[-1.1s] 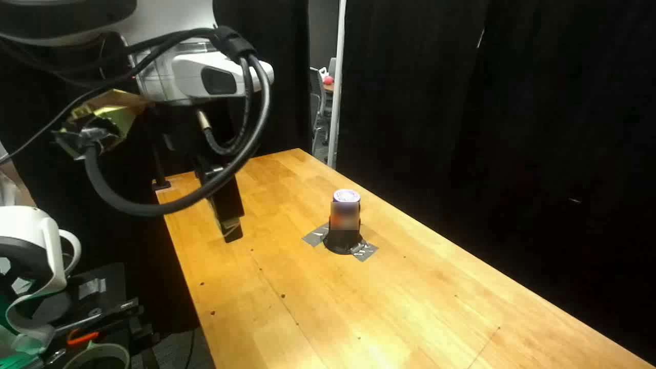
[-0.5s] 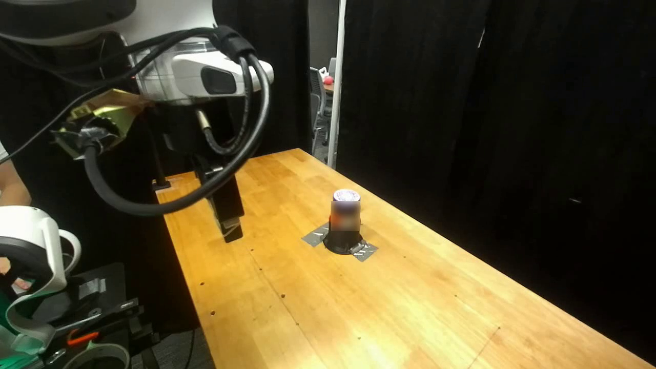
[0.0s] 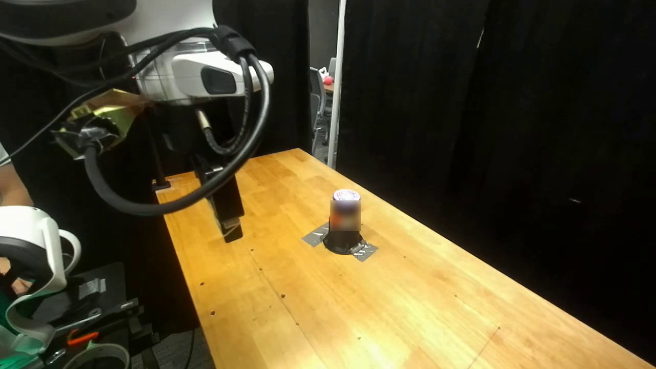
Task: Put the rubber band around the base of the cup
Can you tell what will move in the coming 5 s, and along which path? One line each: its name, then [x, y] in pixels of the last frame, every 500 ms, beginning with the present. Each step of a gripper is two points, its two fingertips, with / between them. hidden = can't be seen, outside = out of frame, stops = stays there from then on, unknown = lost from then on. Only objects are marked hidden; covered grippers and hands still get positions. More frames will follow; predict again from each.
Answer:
rubber band: [221, 213] [251, 191] [288, 172] [315, 169] [337, 176] [350, 186] [356, 194] [354, 198] [352, 203] [350, 205] [340, 209]
gripper: [235, 237]/[219, 206] [262, 213]/[243, 188] [307, 180]/[284, 162] [334, 182]/[310, 166] [350, 190]/[327, 173] [369, 200]/[343, 185] [369, 208]/[344, 192] [367, 212]/[343, 197] [367, 217]/[342, 201] [363, 219]/[339, 202] [348, 225]/[325, 205]

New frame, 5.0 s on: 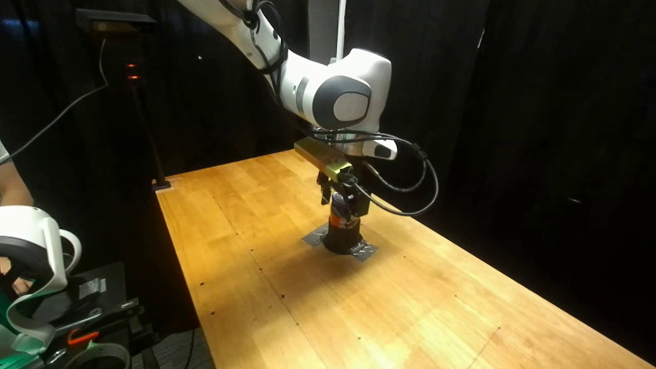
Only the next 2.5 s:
rubber band: [340, 209] [338, 220] [341, 225] stops
gripper: [348, 225]/[325, 205] [337, 232]/[321, 216] [331, 223]/[328, 219] [328, 210]/[326, 207] [327, 204]/[325, 201] [322, 208]/[319, 205]

